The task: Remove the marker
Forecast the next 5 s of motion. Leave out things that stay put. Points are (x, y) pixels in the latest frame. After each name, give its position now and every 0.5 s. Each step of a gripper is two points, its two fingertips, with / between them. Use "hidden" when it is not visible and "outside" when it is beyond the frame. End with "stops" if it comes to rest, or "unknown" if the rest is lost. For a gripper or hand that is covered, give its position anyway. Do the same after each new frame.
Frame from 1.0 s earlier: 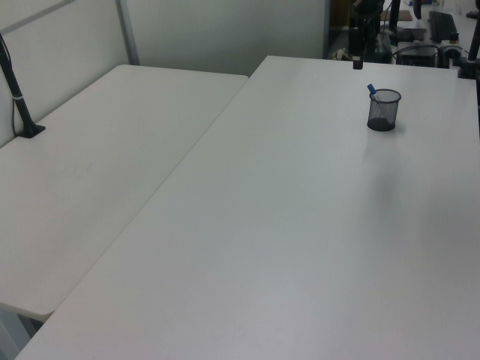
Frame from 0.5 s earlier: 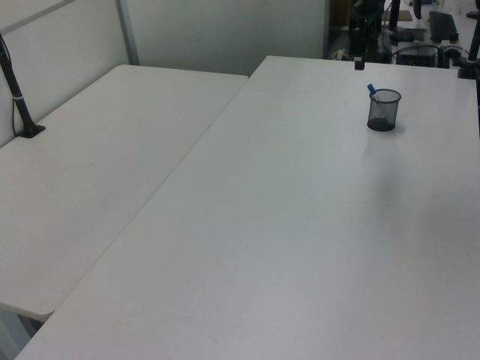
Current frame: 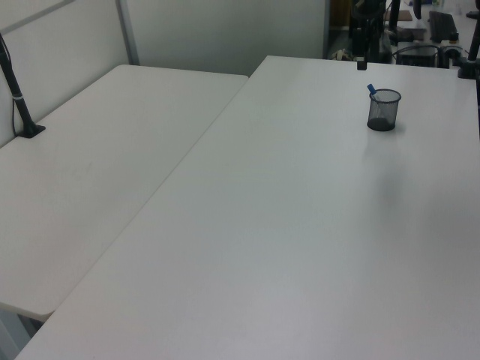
gripper: (374, 55)/(362, 70) (375, 51)/(363, 66) (380, 53)/(370, 66) (383, 62)/(374, 74) (377, 75)/(370, 86) (372, 83)/(367, 92) (370, 88)/(366, 94) (368, 90)/(366, 94) (367, 83)/(365, 86) stops

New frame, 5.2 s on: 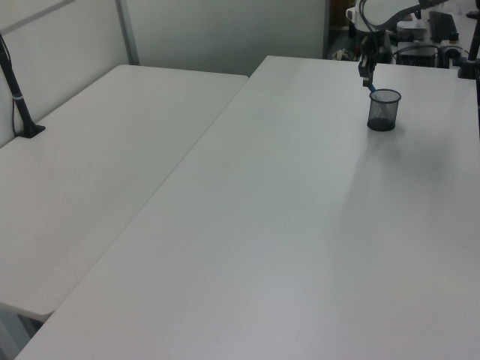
blue and white marker: (379, 102) (383, 79) (390, 63) (382, 104) (374, 136) (368, 153) (363, 163) stops
gripper: (368, 83)/(367, 86) (372, 59)/(370, 61) (379, 37)/(377, 39) (365, 85)/(364, 87) (354, 119)/(353, 122) (350, 130)/(349, 134) (351, 128)/(348, 136) (351, 93)/(342, 107) (364, 61)/(354, 73) (373, 46)/(362, 58) (373, 48)/(362, 59)

